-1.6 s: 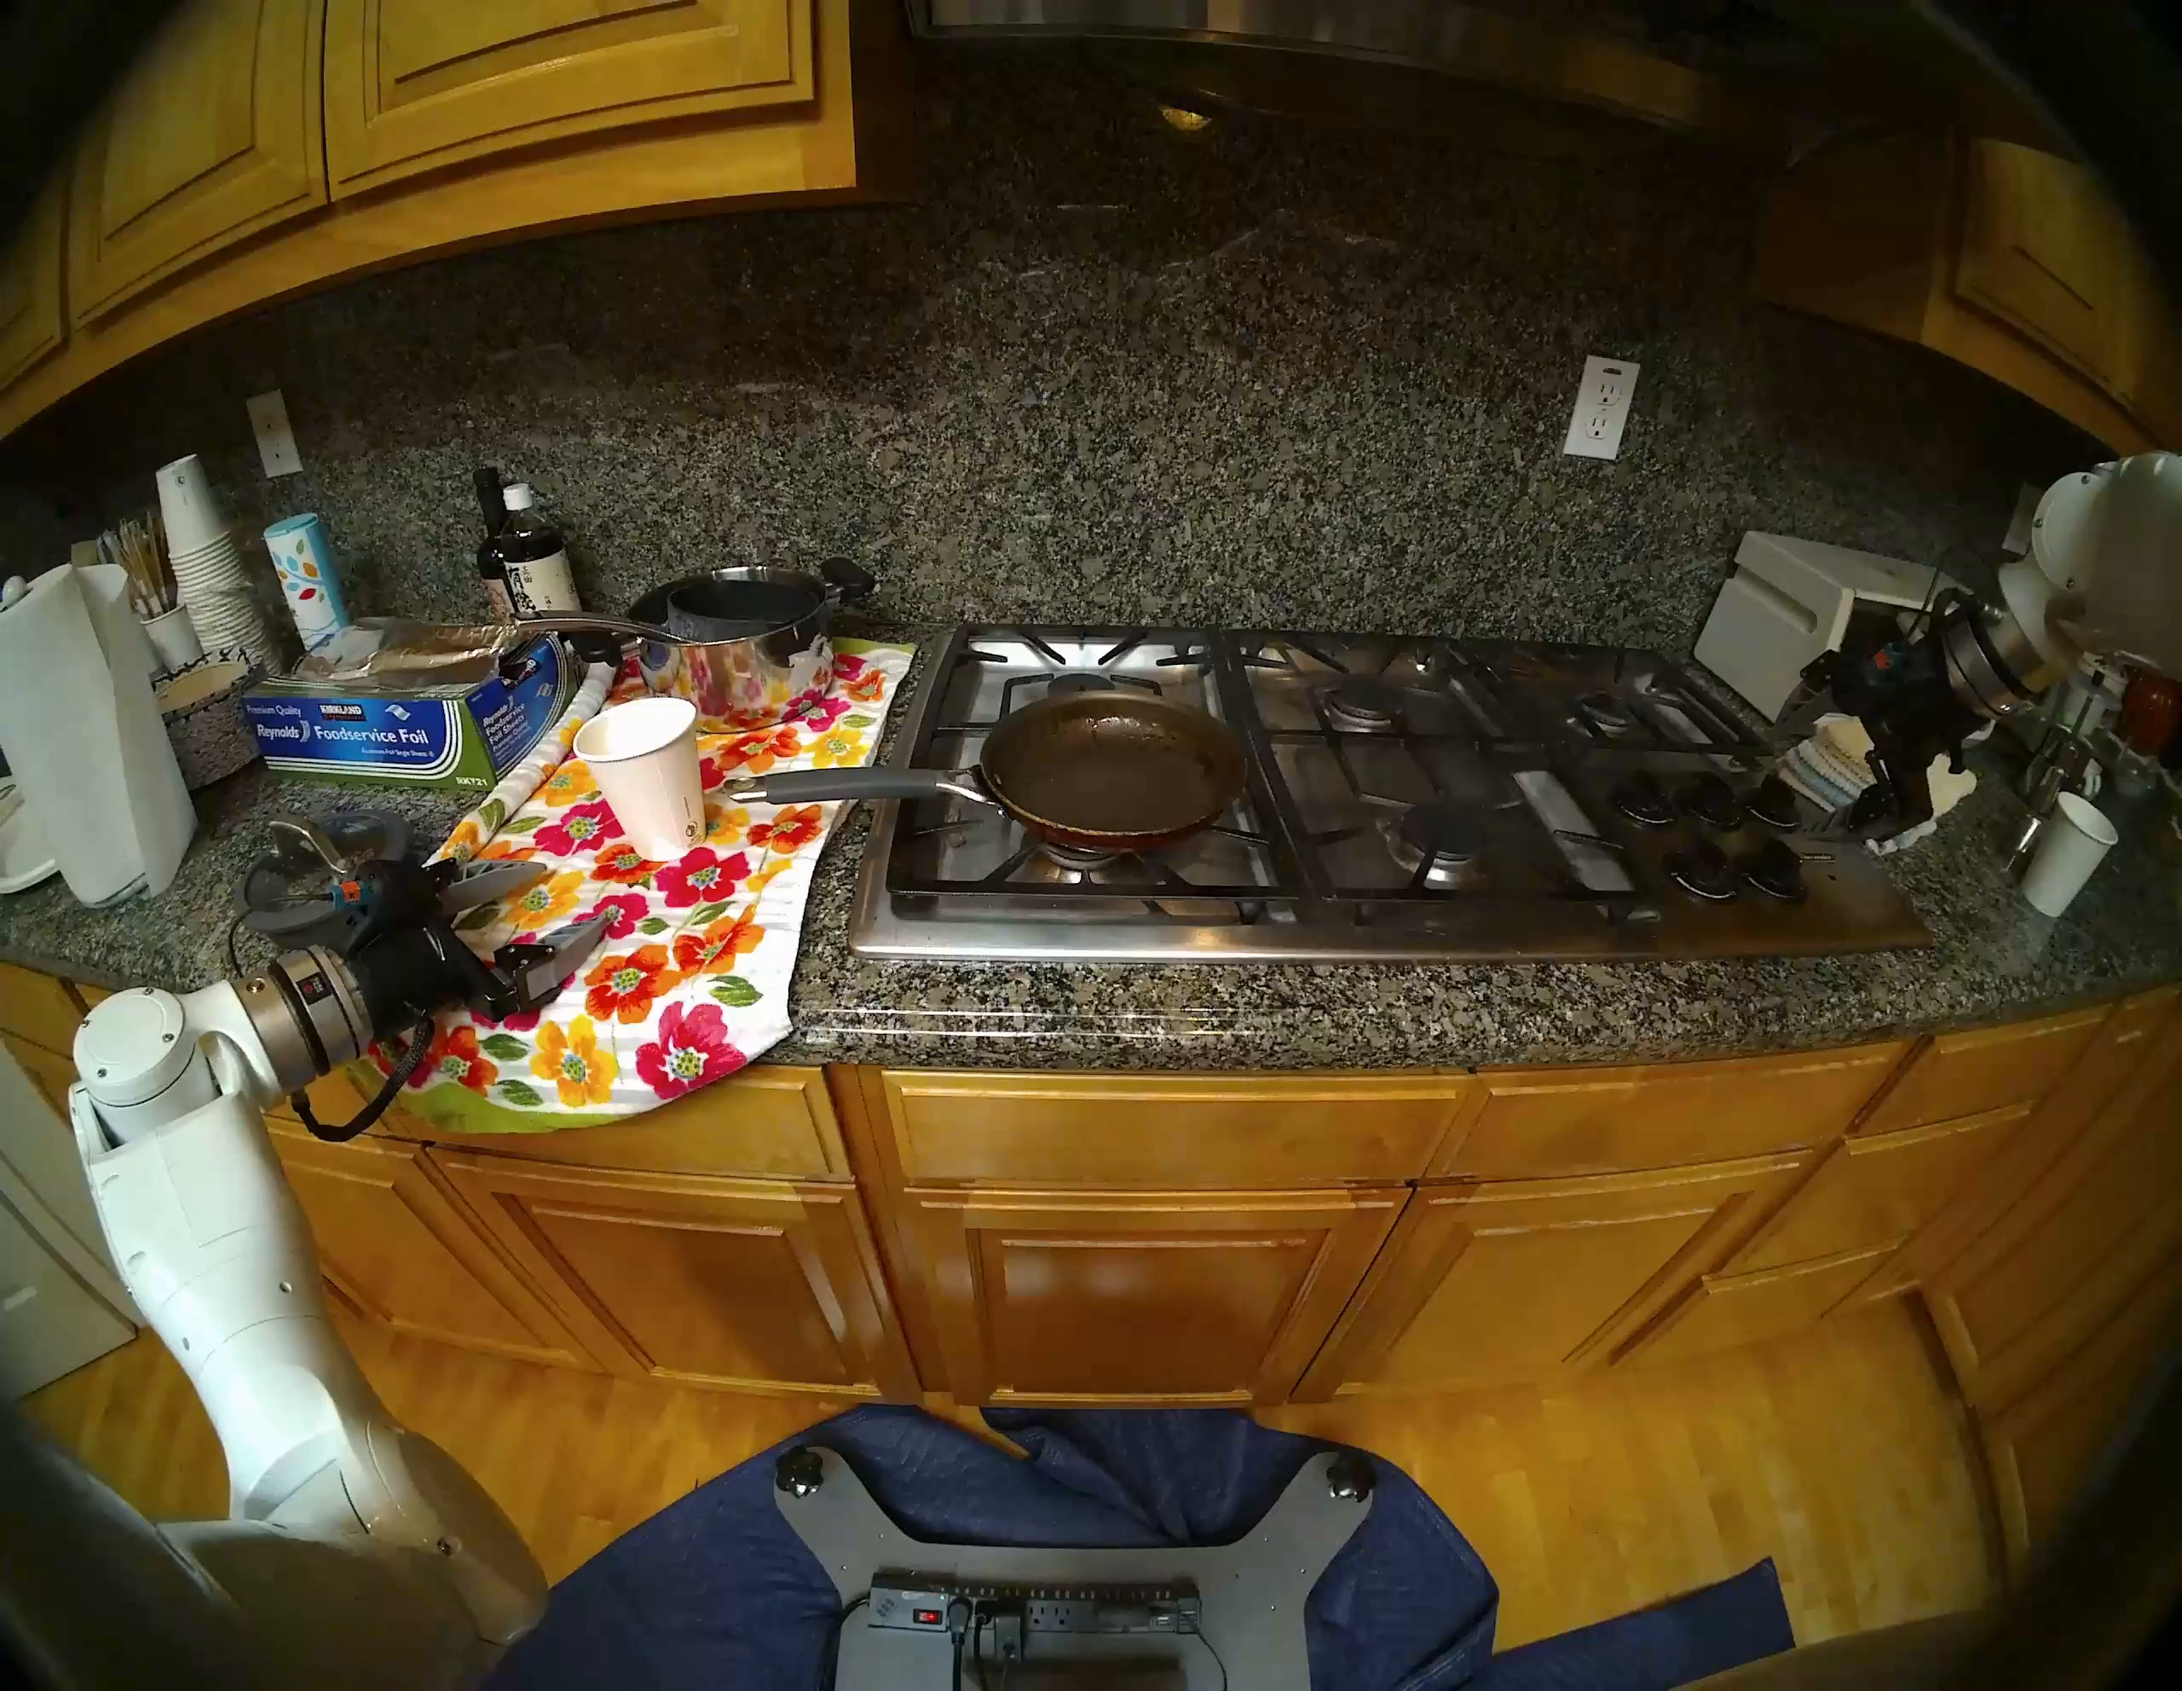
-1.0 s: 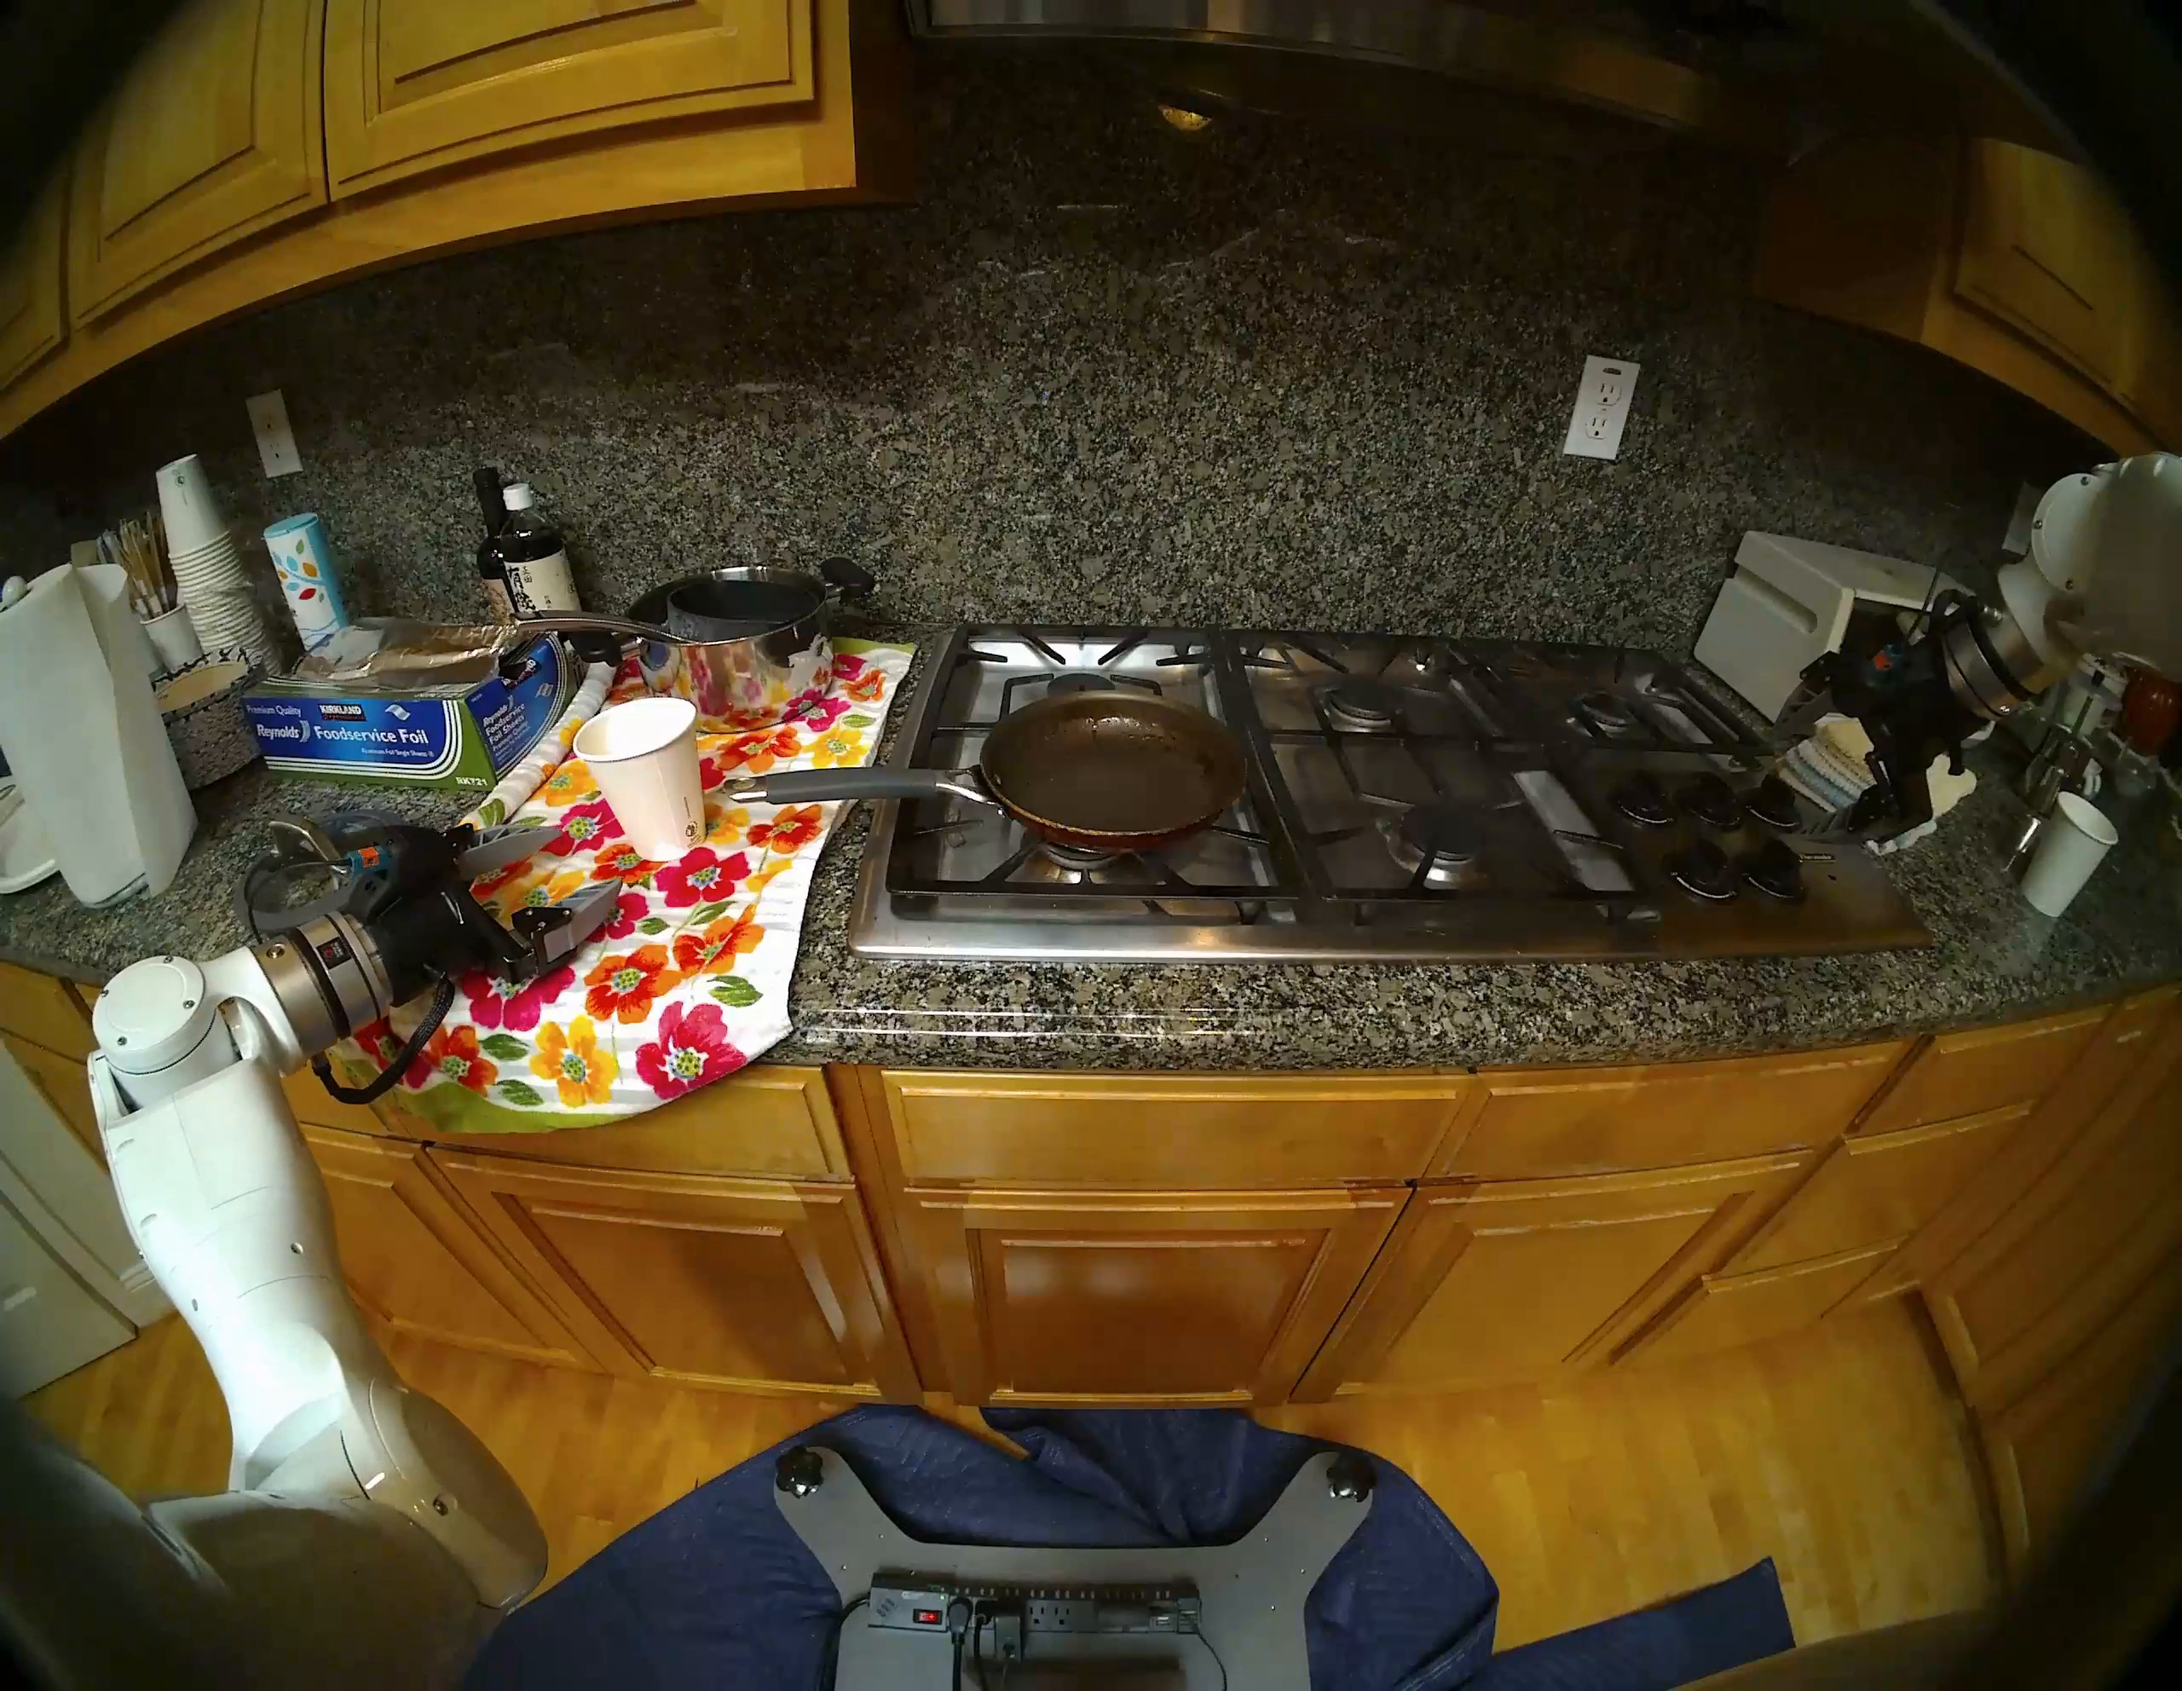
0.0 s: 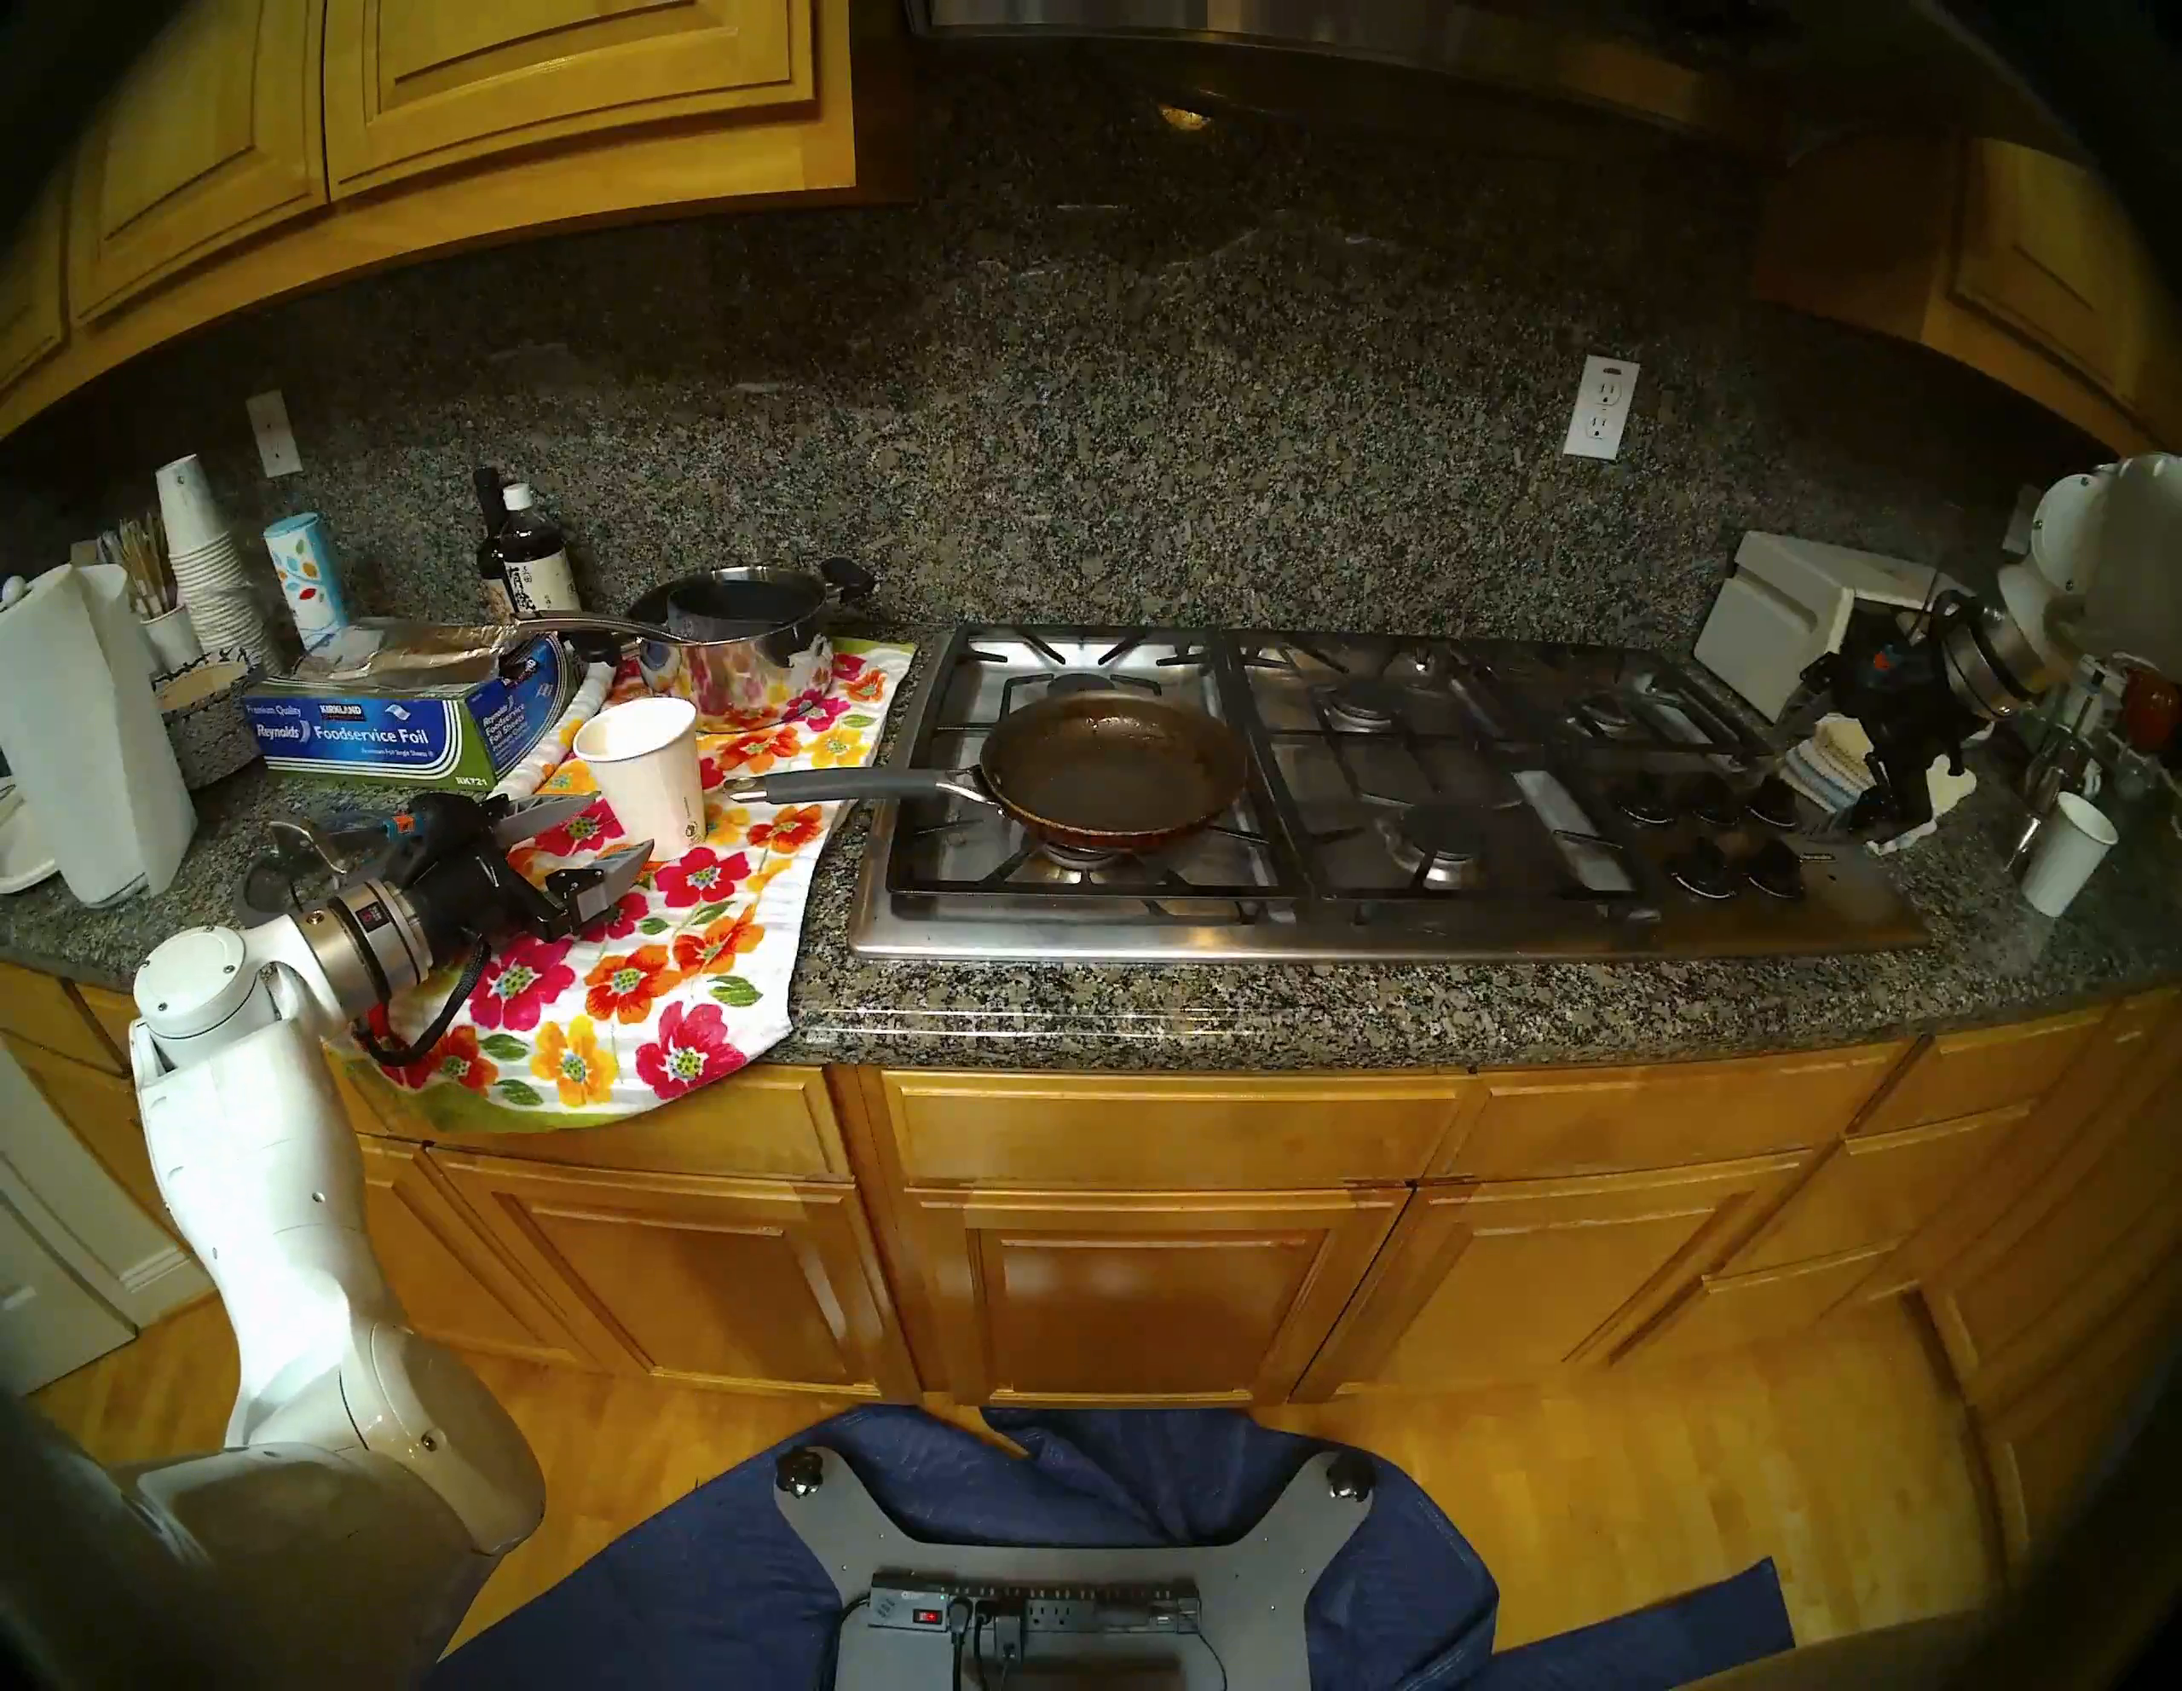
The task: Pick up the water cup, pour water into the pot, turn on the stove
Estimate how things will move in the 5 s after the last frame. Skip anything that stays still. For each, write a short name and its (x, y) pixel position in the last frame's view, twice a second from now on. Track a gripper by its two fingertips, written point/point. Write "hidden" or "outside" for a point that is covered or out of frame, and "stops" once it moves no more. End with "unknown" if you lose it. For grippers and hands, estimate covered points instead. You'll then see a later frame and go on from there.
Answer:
left gripper: (590, 798)/(655, 842) (600, 789)/(666, 832) (611, 779)/(678, 821) (618, 777)/(688, 816) (621, 778)/(691, 817) (622, 770)/(690, 811) (627, 762)/(696, 802) (634, 757)/(706, 794) (639, 761)/(703, 793) stops

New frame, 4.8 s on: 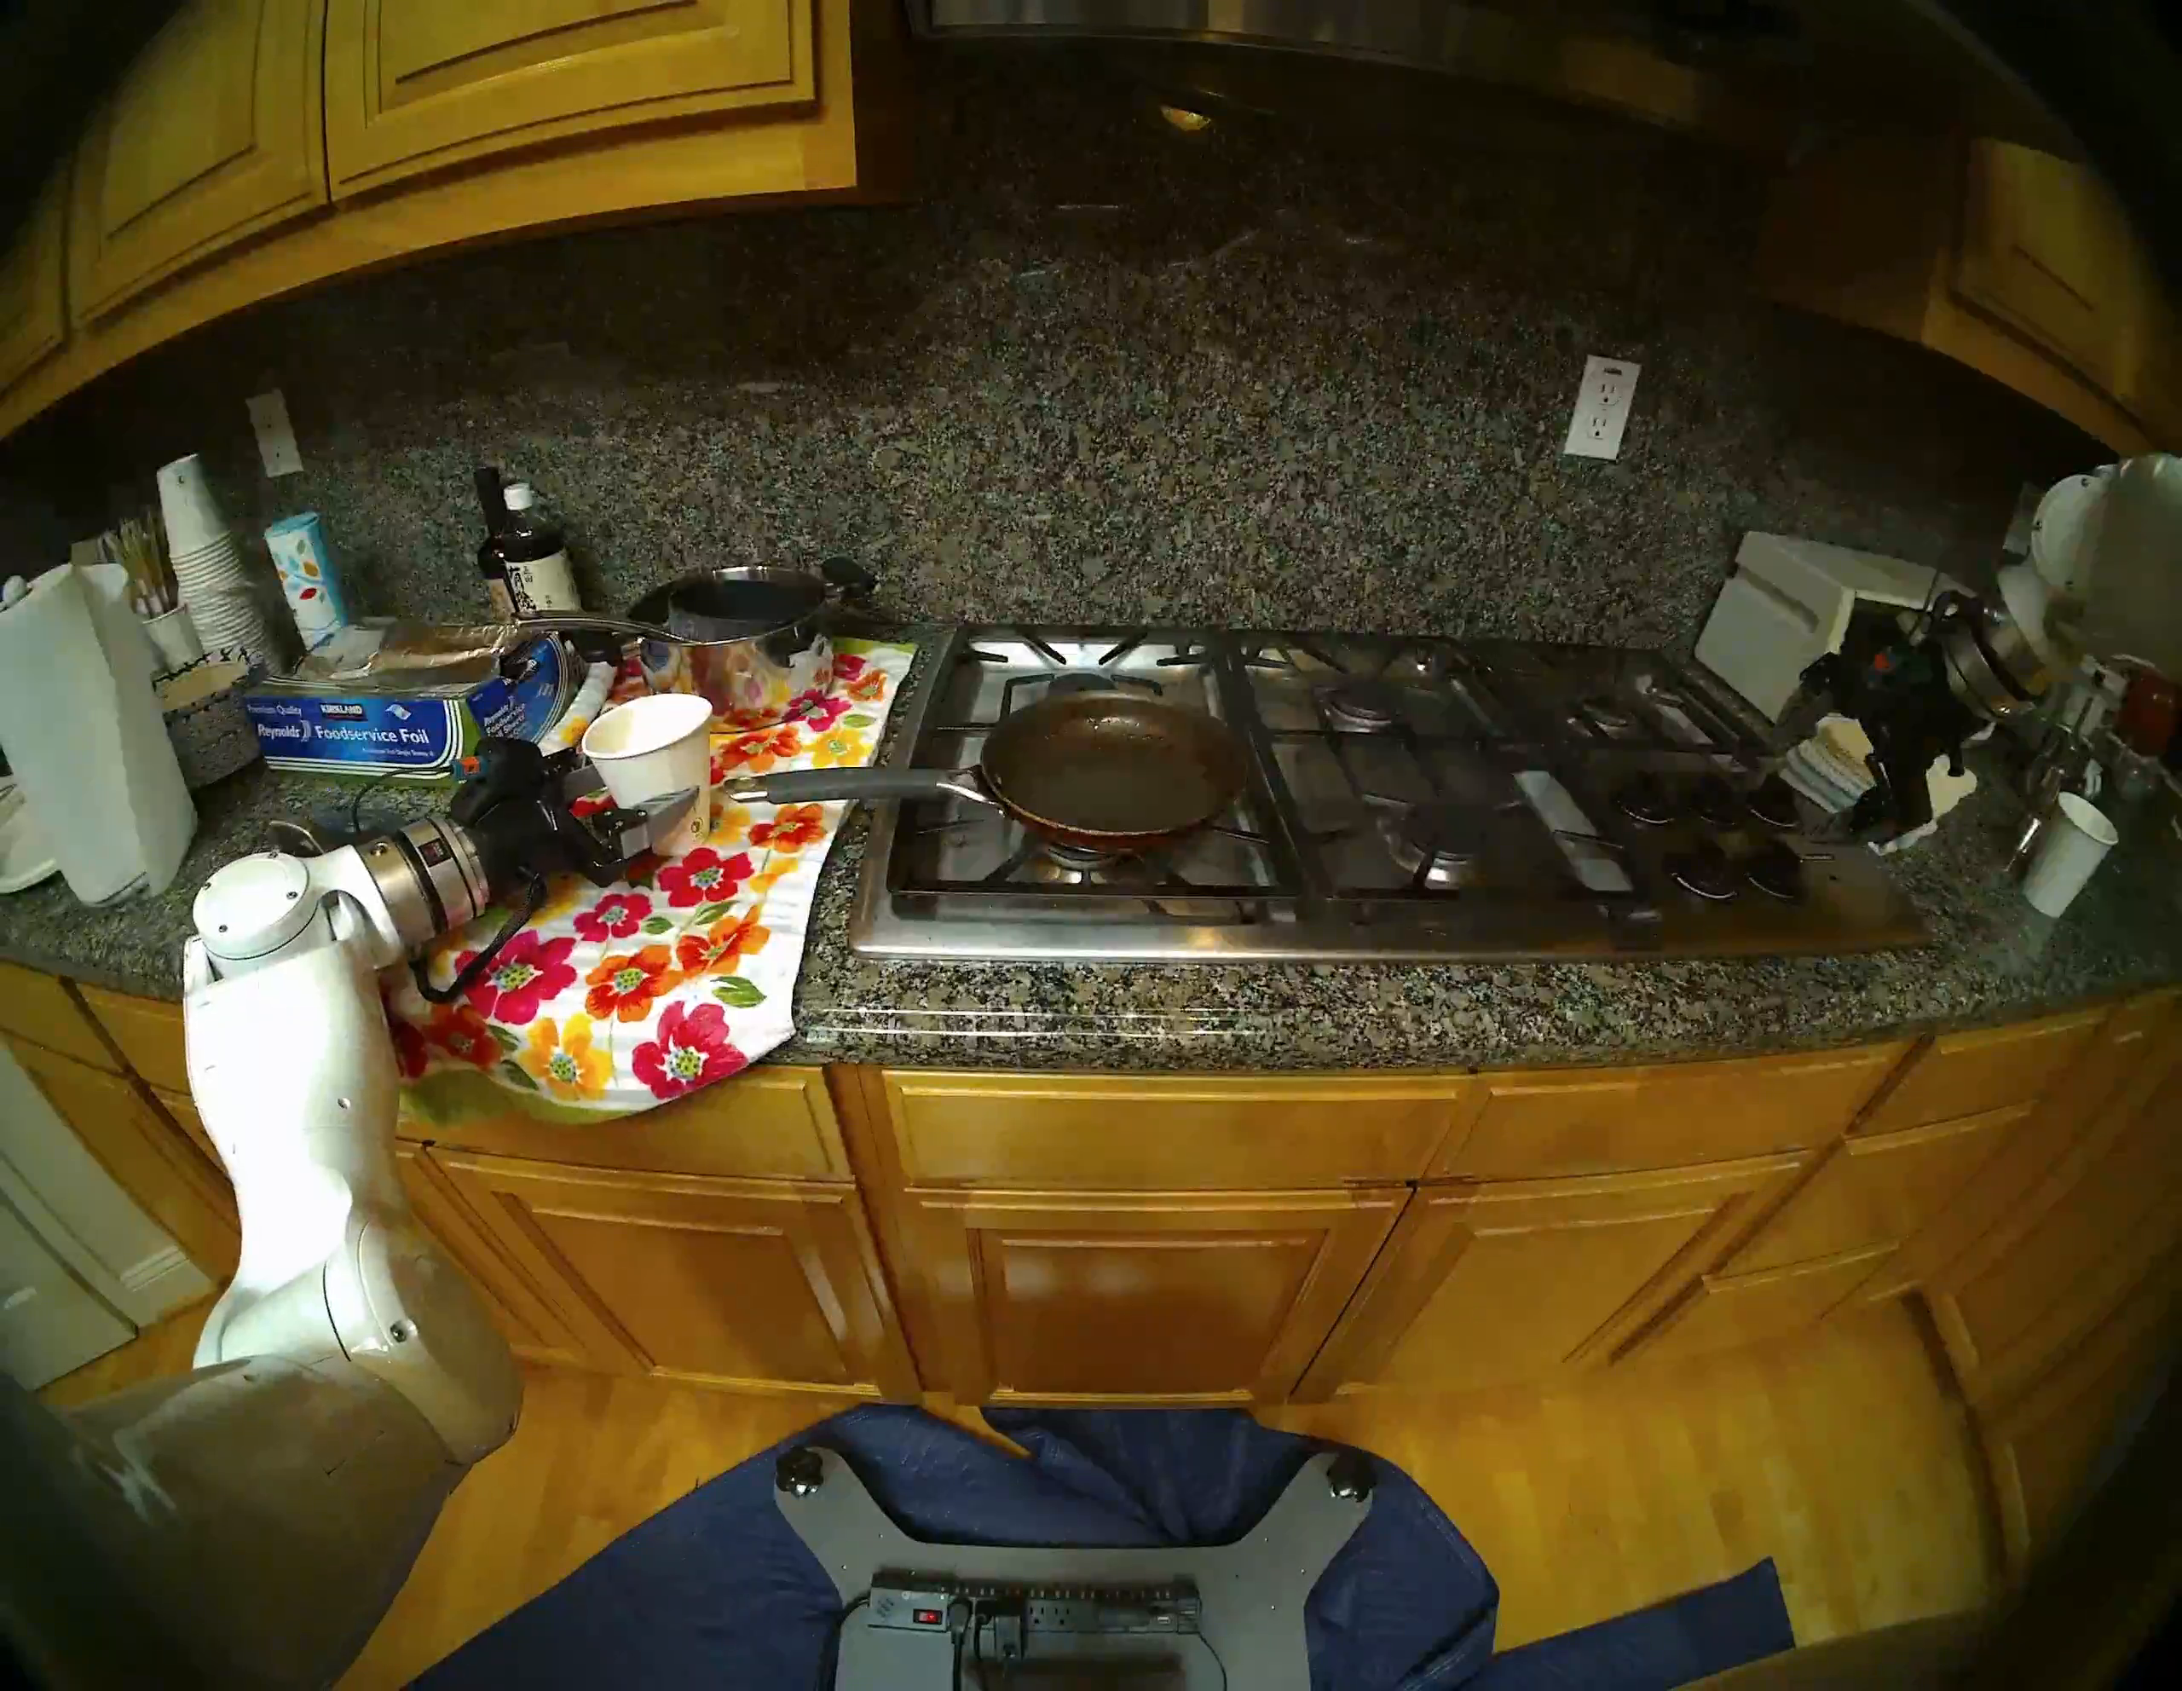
white paper cup: (655, 770) (666, 743) (678, 715) (702, 684) (755, 650) (822, 627) (890, 617) (934, 624) (968, 630) (998, 639) (1013, 661)
left gripper: (648, 767)/(699, 791) (658, 742)/(709, 765) (669, 717)/(720, 738) (693, 690)/(741, 709) (748, 665)/(791, 681) (815, 648)/(856, 661) (876, 648)/(917, 661) (917, 655)/(948, 675) (945, 656)/(974, 683) (970, 662)/(997, 693) (982, 682)/(1002, 716)

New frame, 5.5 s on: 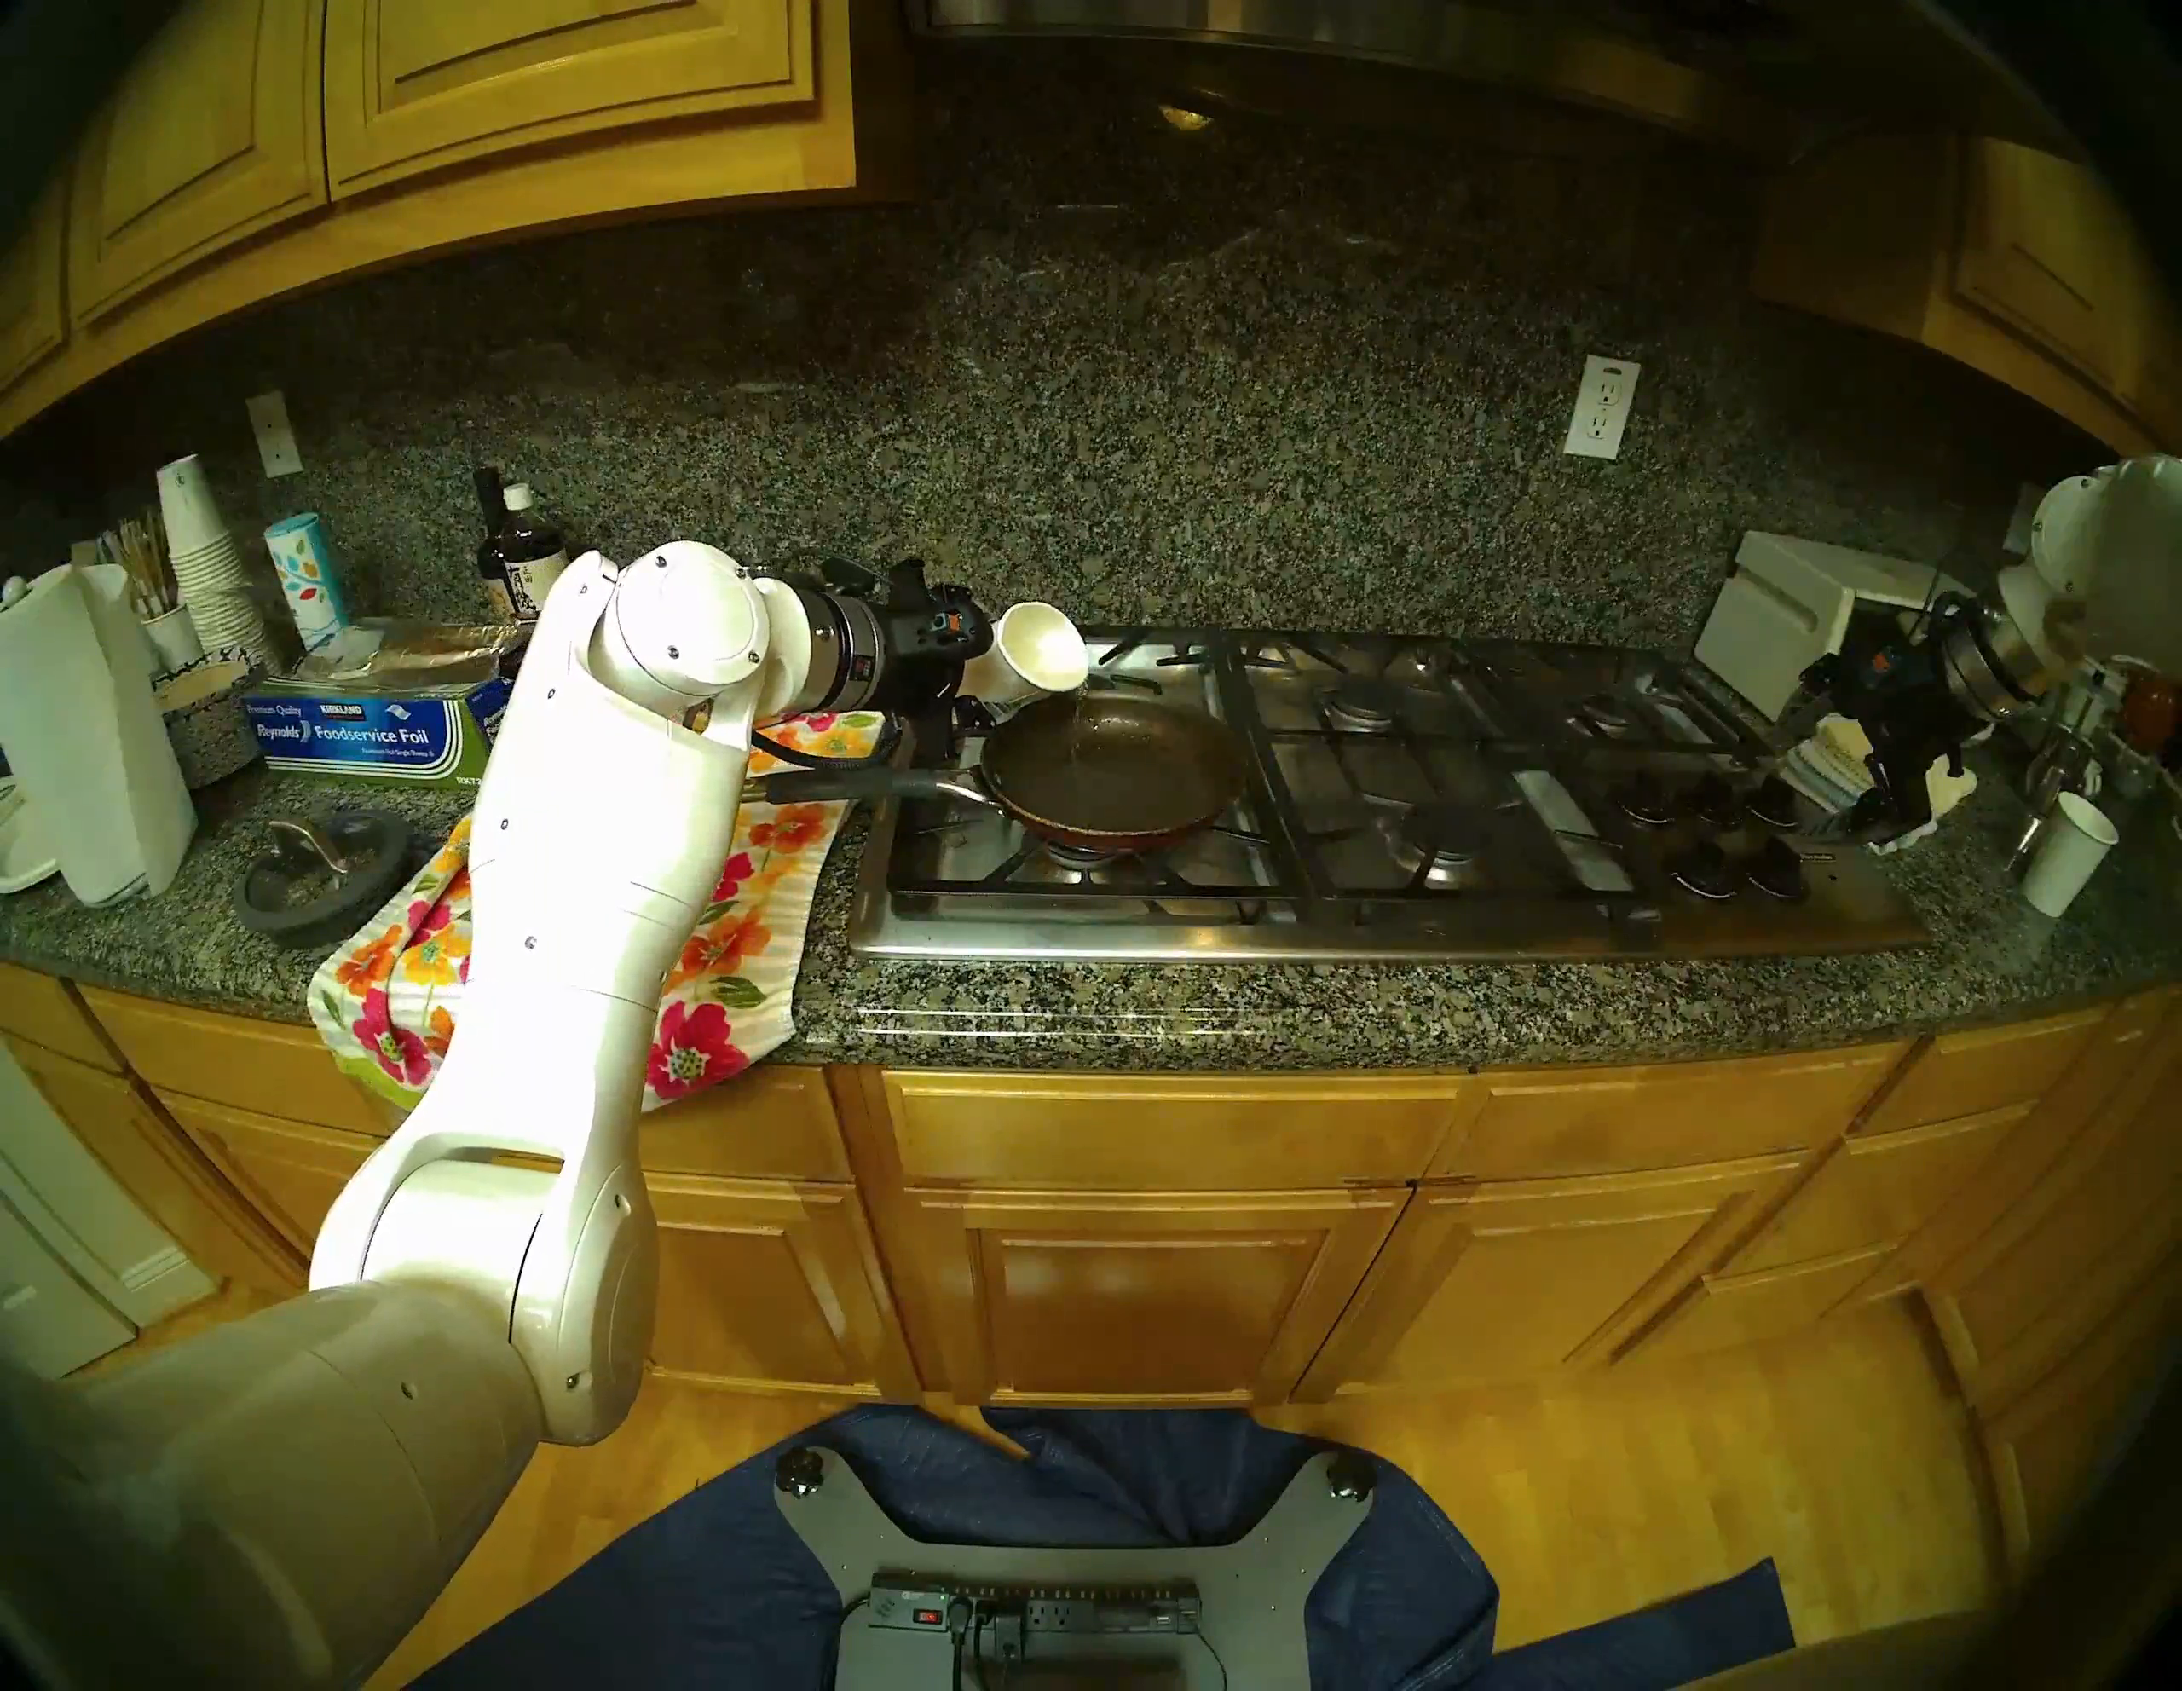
left gripper: (995, 672)/(1009, 713) (999, 658)/(1013, 702) (1016, 643)/(1025, 695) (1022, 633)/(1026, 689) (1019, 627)/(1019, 685) (1017, 620)/(1012, 680) (1020, 615)/(1010, 676) (1028, 611)/(1011, 673) (1035, 608)/(1012, 669) stops

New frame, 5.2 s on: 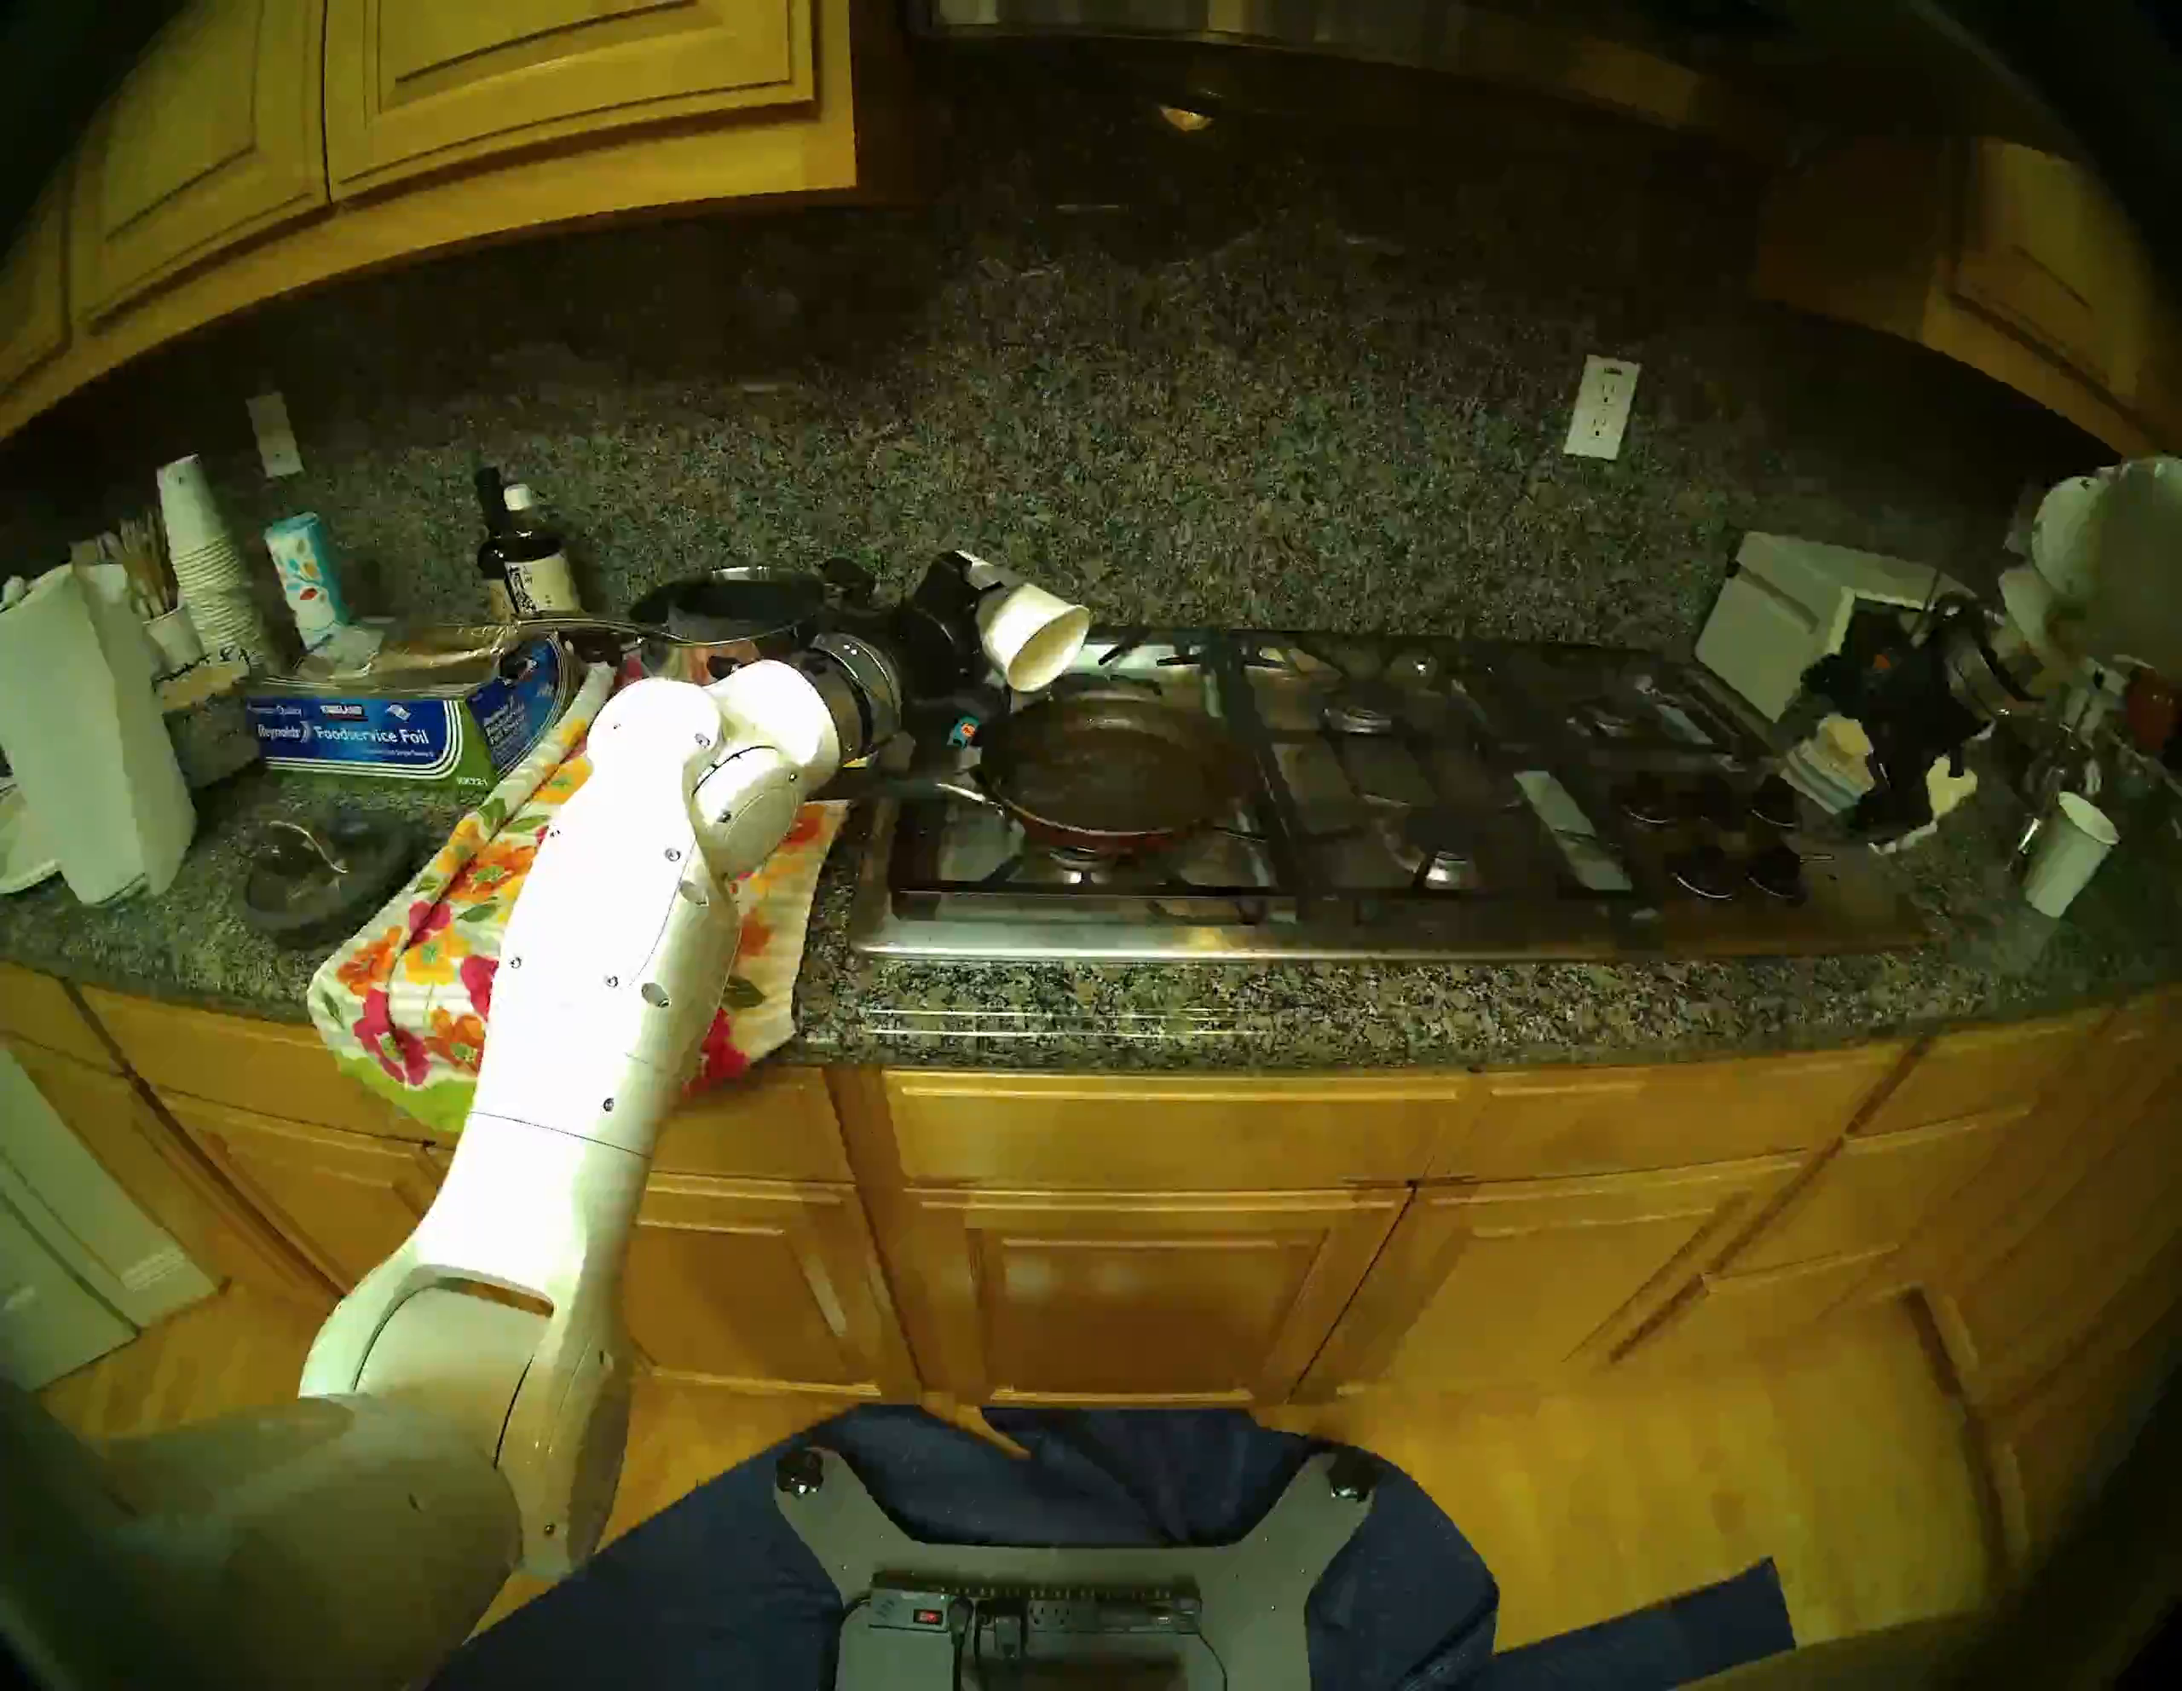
white paper cup: (1030, 631) (960, 611) (891, 592) (822, 573) (739, 643) (686, 700) (654, 747) (634, 757) stops
left gripper: (1026, 590)/(999, 651) (949, 582)/(940, 643) (872, 574)/(881, 635) (794, 566)/(822, 627) (719, 646)/(766, 686) (672, 703)/(725, 733) (643, 745)/(695, 773) (621, 749)/(677, 779) (608, 747)/(685, 788) (598, 748)/(680, 793) (583, 756)/(665, 804)

